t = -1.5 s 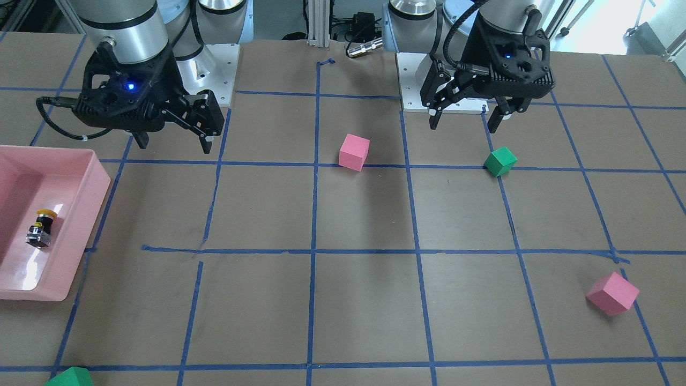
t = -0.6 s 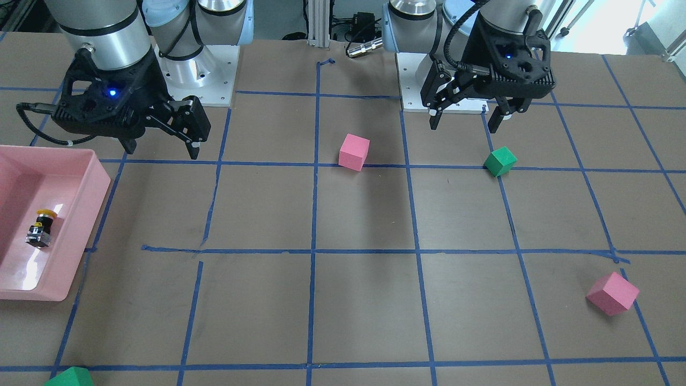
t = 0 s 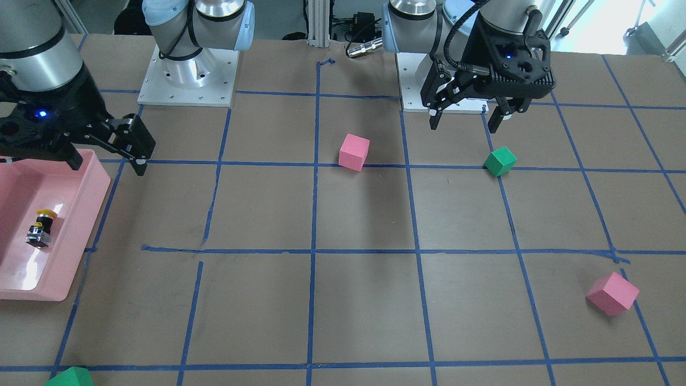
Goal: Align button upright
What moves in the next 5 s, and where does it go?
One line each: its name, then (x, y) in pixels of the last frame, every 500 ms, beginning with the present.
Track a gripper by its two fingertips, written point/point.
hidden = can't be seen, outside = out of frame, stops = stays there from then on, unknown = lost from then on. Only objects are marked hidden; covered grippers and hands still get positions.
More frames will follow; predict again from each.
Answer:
robot's right gripper: (141, 171)/(82, 166) (62, 200)/(1, 196) (5, 213)/outside (29, 224)/outside (32, 228)/outside (35, 234)/outside (37, 234)/outside (47, 236)/(4, 238) (55, 236)/(14, 239) (59, 237)/(19, 240) (59, 237)/(24, 239)

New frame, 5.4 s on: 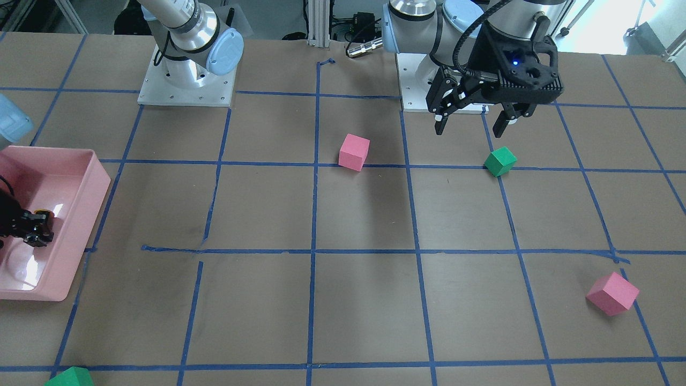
yellow and black push button: (41, 227) hidden hidden hidden (122, 227) hidden hidden hidden hidden hidden hidden
robot's right gripper: (52, 238)/(35, 239) (44, 237)/(30, 238) (11, 226)/outside outside (122, 232)/(103, 233) (239, 242)/(222, 243) (300, 252)/(285, 255) (321, 253)/(306, 256) (329, 251)/(315, 253) stops

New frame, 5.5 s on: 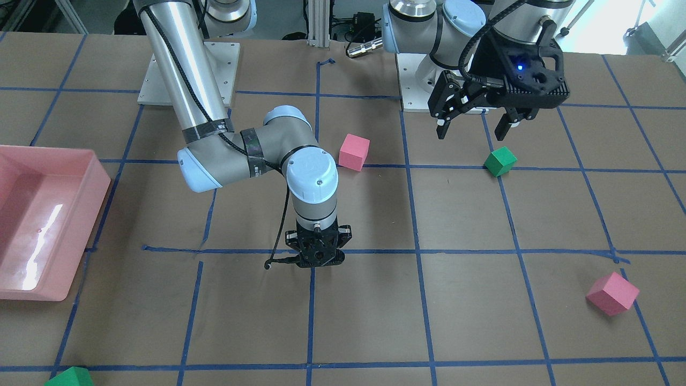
robot's left gripper: (497, 133)/(442, 137) (485, 142)/(434, 147) (468, 146)/(417, 152) (444, 172)/(396, 178) (410, 194)/(366, 197) (369, 202)/(327, 206) (348, 219)/(309, 222) (348, 232)/(310, 235) (342, 233)/(308, 235) (331, 236)/(318, 237) (328, 239)/(314, 239)
robot's right gripper: (327, 250)/(314, 251) (328, 249)/(313, 250) (336, 242)/(296, 246) (280, 233)/(234, 237) (217, 181)/(165, 183) (206, 144)/(151, 145) (201, 146)/(145, 147) (190, 151)/(132, 153) (196, 151)/(138, 154) stops

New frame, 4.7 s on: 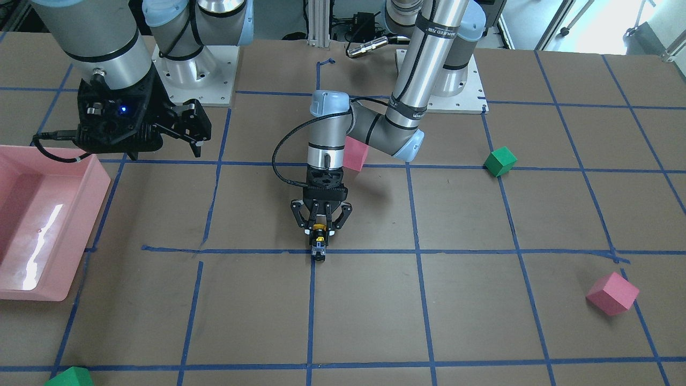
robot's left gripper: (330, 236)/(317, 236) (327, 243)/(313, 243) (332, 240)/(318, 243) (315, 223)/(303, 230) (307, 231)/(300, 242) (311, 236)/(305, 248) (313, 230)/(307, 242) (319, 224)/(307, 248) (327, 219)/(309, 253) (357, 210)/(330, 241) (412, 165)/(369, 181)

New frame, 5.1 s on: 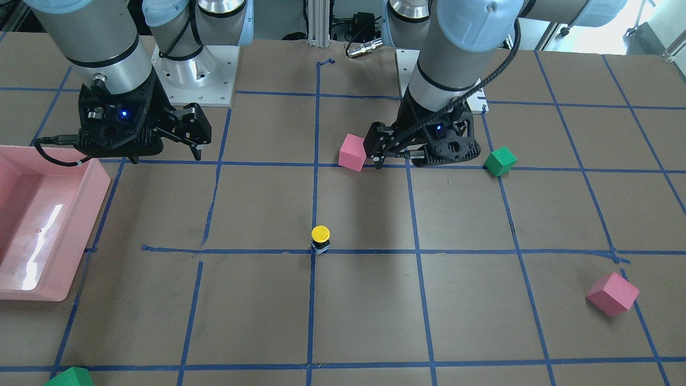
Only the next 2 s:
robot's left gripper: (423, 156)/(377, 169) (470, 130)/(415, 133) (492, 133)/(438, 137) (498, 137)/(444, 140) (498, 137)/(444, 140)

